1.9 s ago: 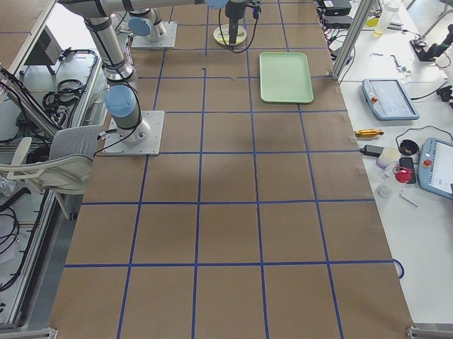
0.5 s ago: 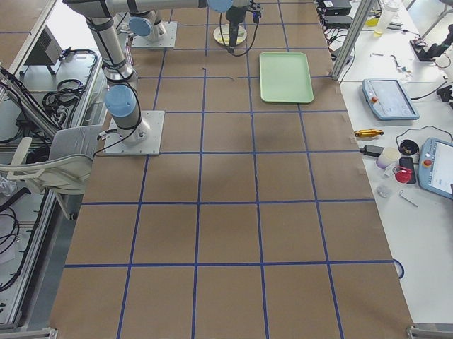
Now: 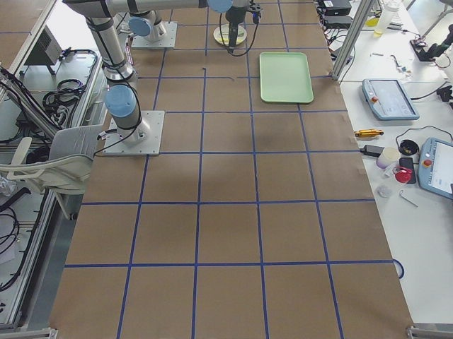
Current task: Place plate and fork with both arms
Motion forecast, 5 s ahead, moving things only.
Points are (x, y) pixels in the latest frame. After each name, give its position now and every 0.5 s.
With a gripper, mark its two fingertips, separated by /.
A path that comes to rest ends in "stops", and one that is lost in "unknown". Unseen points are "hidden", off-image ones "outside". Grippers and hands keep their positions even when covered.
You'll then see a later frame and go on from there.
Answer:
white round plate: (230, 34) (230, 34) (230, 34) (230, 34) (230, 34) (230, 34) (230, 34) (230, 34) (234, 34) (240, 29) (257, 30)
yellow plastic fork: (230, 38) (230, 38) (230, 38) (230, 38) (230, 38) (230, 38) (230, 38) (230, 38) (234, 38) (241, 34) (257, 35)
robot's left gripper: (231, 2)/(233, 12) (231, 2)/(233, 12) outside/(234, 8) (232, 2)/(233, 9) (228, 13)/(230, 18) (227, 20)/(228, 26) (226, 22)/(227, 27) (228, 24)/(228, 25) (232, 19)/(232, 20) (234, 14)/(234, 14) (250, 17)/(250, 17)
robot's right gripper: (231, 40)/(230, 53) (231, 40)/(230, 53) (231, 41)/(230, 54) (231, 44)/(230, 57) (230, 46)/(229, 59) (229, 48)/(228, 61) stops

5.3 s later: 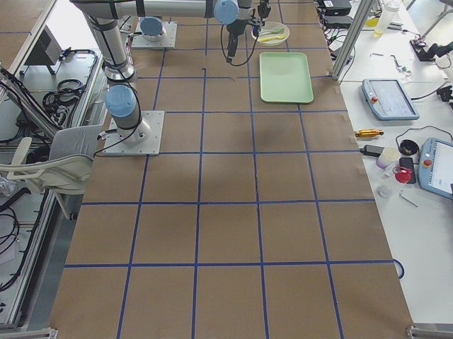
white round plate: (271, 33) (282, 54) (282, 68) (280, 73) stops
yellow plastic fork: (271, 38) (282, 59) (282, 73) (280, 78) stops
pale green spoon: (272, 32) (283, 53) (282, 66) (281, 71) stops
robot's left gripper: (262, 26)/(263, 26) (274, 45)/(274, 46) (274, 58)/(274, 59) (273, 62)/(273, 62) (274, 55)/(277, 58) (265, 29)/(267, 37) (251, 5)/(251, 15) (242, 0)/(241, 10) (241, 1)/(240, 11) stops
robot's right gripper: (229, 50)/(228, 62) (229, 50)/(228, 62) (228, 51)/(228, 63) (229, 51)/(228, 63) (232, 49)/(232, 62) (248, 48)/(247, 61) (267, 51)/(266, 63) (275, 60)/(274, 71) (279, 67)/(278, 76) (278, 72)/(277, 80) (275, 74)/(275, 82)

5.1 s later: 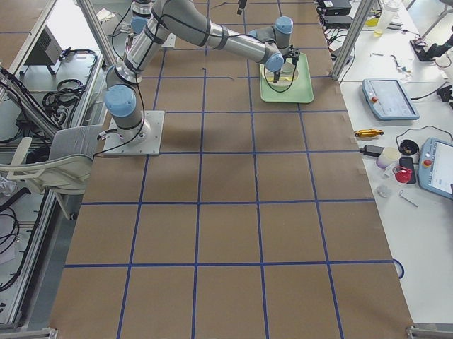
yellow plastic fork: (280, 78) (281, 76) (282, 73) (284, 75) (286, 79) (286, 85) (285, 92) (284, 95) stops
robot's right gripper: (275, 74)/(274, 82) (274, 76)/(274, 83) (274, 77)/(274, 78) (278, 69)/(277, 71) (280, 81)/(280, 83) (278, 93)/(278, 95) (277, 93)/(277, 95) (274, 92)/(276, 102) (274, 79)/(276, 93) (264, 70)/(266, 83) (249, 53)/(251, 66)

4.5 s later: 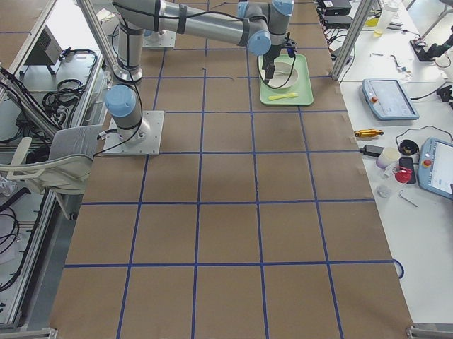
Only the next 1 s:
robot's right gripper: (263, 70)/(265, 83) (248, 52)/(250, 65) (242, 42)/(244, 56)

